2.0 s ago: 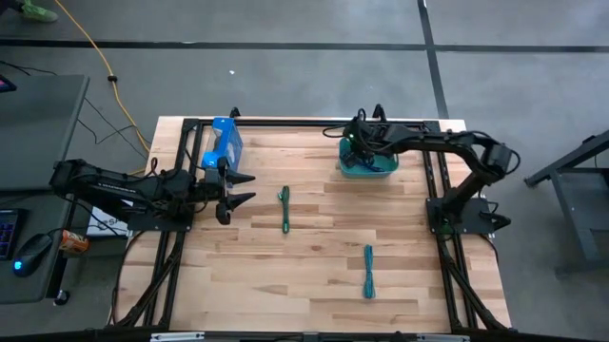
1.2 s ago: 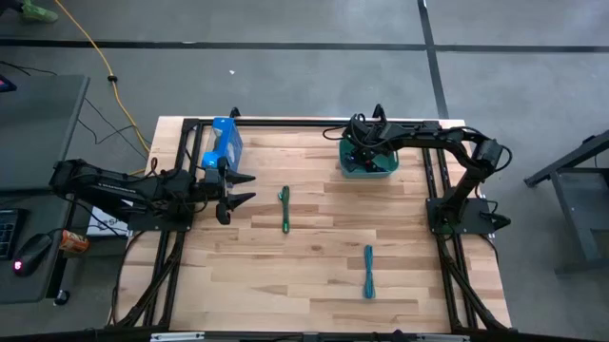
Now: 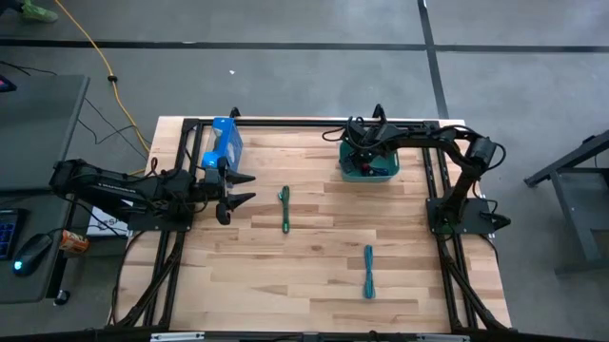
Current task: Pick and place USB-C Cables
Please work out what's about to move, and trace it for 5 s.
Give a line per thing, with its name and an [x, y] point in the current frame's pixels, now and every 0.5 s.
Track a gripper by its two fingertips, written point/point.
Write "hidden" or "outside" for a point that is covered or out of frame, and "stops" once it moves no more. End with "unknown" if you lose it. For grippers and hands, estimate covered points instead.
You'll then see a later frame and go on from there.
robot's left gripper: [255, 179]/[256, 193] [255, 179]/[256, 193] [255, 179]/[256, 193] [255, 179]/[256, 193] [255, 179]/[256, 193] [255, 180]/[256, 193] [261, 182]/[263, 193] [272, 182]/[281, 191] [281, 198]/[289, 206] stops
robot's right gripper: [354, 161]/[360, 158] [353, 161]/[362, 156] [352, 154]/[361, 147] [342, 176]/[346, 166] [341, 190]/[340, 176] stops

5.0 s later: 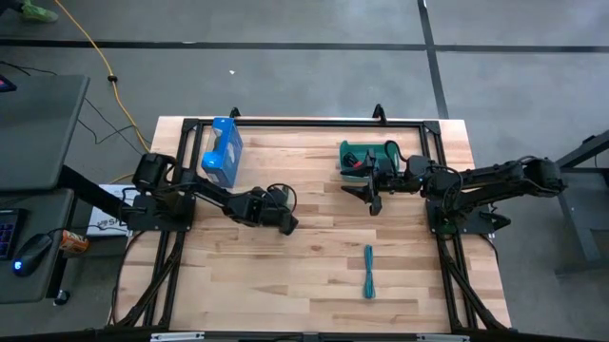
green bundled cable: [285, 208] [284, 207] [283, 204] [286, 199] [280, 202] [279, 196] [282, 190] [283, 190] [283, 193] stops
robot's left gripper: [280, 202]/[289, 210] [280, 204]/[287, 212] [281, 206]/[281, 207] [287, 198]/[287, 199] [277, 204]/[277, 204] [278, 200]/[278, 200] [284, 191]/[284, 191] [284, 192]/[284, 192] [284, 195]/[284, 195] [285, 198]/[285, 198] [282, 202]/[282, 202]
robot's right gripper: [341, 187]/[340, 174] [341, 187]/[340, 174] [341, 187]/[340, 174] [340, 188]/[340, 175] [340, 187]/[340, 174] [339, 188]/[338, 176] [305, 187]/[306, 175] [287, 198]/[286, 184] [284, 191]/[286, 177] [284, 193]/[286, 179] [285, 197]/[286, 183]

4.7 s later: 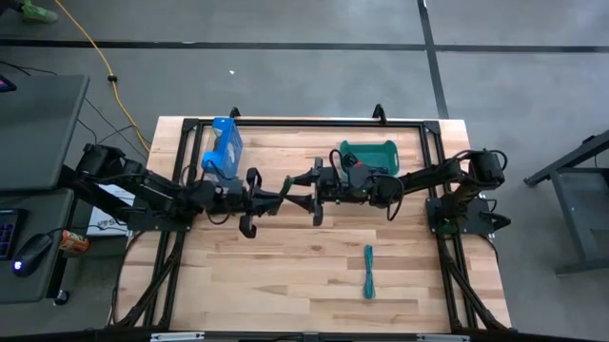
green bundled cable: [281, 195] [281, 198] [290, 201] [292, 202] [293, 202] [293, 202] [301, 202] [319, 198] [338, 193] [358, 188] [351, 172]
robot's left gripper: [283, 199]/[283, 199] [283, 202]/[283, 202] [293, 205]/[293, 205] [293, 205]/[293, 205] [294, 205]/[294, 205] [294, 204]/[294, 207] [293, 202]/[293, 212] [272, 191]/[273, 204] [261, 185]/[263, 198] stops
robot's right gripper: [284, 195]/[285, 181] [285, 195]/[286, 182] [277, 202]/[277, 188] [277, 202]/[277, 190] [277, 199]/[277, 197] [277, 198]/[277, 198] [282, 200]/[282, 200] [307, 188]/[308, 187] [338, 184]/[338, 184] [343, 184]/[343, 183] [338, 173]/[338, 172]

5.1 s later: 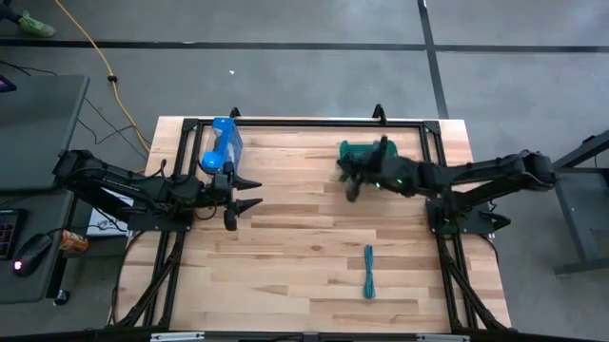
green bundled cable: [350, 169] [362, 158] [362, 161] [362, 161] stops
robot's right gripper: [337, 162]/[337, 162] [355, 148]/[355, 148] [366, 155]/[366, 155] [367, 158]/[367, 157] [365, 159]/[366, 158] stops

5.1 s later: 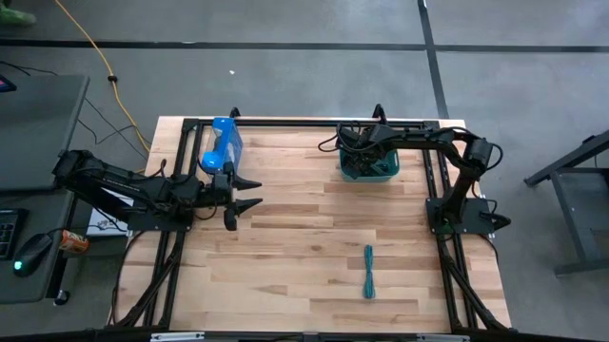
robot's right gripper: [363, 162]/[368, 156] [369, 163]/[374, 157] [357, 149]/[363, 143] [330, 182]/[331, 173] [330, 193]/[331, 183] [368, 237]/[373, 231] [372, 269]/[380, 265] [365, 267]/[372, 263] [366, 270]/[374, 266] stops

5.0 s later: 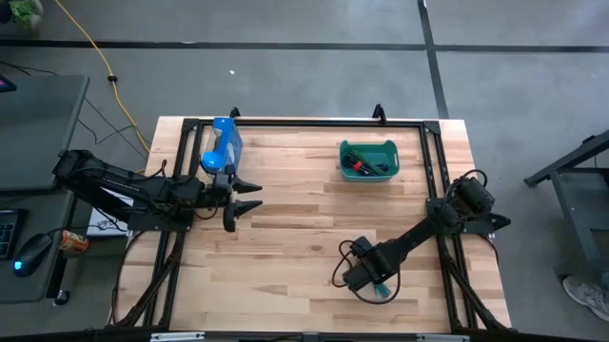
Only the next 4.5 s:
light blue bundled cable: [372, 276] [373, 276] [382, 273] [392, 271] [386, 260] [346, 226] [328, 200] [331, 196] [345, 169] [359, 141]
robot's right gripper: [369, 268]/[370, 267] [369, 267]/[370, 267] [369, 268]/[370, 267] [378, 265]/[378, 265] [382, 260]/[382, 260] [339, 219]/[339, 219] [325, 196]/[325, 196] [325, 197]/[325, 197] [329, 169]/[329, 169] [357, 133]/[357, 133]

